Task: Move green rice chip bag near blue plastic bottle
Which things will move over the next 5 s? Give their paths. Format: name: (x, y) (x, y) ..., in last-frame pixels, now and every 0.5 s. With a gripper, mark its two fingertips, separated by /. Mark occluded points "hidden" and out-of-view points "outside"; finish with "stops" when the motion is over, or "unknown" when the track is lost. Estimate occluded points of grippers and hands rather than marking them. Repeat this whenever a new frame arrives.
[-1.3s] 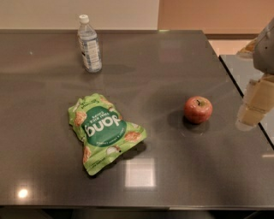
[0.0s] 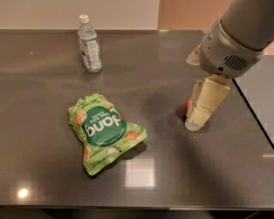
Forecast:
green rice chip bag: (104, 132) (104, 132) (104, 132) (104, 132) (104, 132) (104, 131) (103, 129) (102, 126) (108, 118) (112, 103) (115, 89)
robot gripper: (192, 128)/(188, 61) (163, 134)/(163, 71) (134, 141)/(139, 81) (112, 147)/(121, 91) (105, 152)/(115, 98) (101, 152)/(110, 105) (103, 142)/(109, 113) (104, 133)/(108, 121) (111, 118)/(113, 113) (114, 99)/(115, 95) (116, 82)/(117, 78)

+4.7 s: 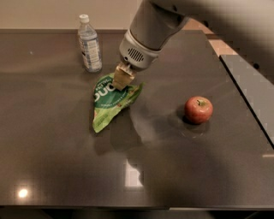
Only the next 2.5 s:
green rice chip bag: (114, 98) (116, 84) (118, 69) (121, 73) (125, 76) (127, 79)
robot gripper: (115, 93)/(116, 89) (116, 77)/(118, 73) (118, 61)/(119, 57) (120, 61)/(125, 53) (123, 61)/(130, 48) (124, 61)/(134, 45)

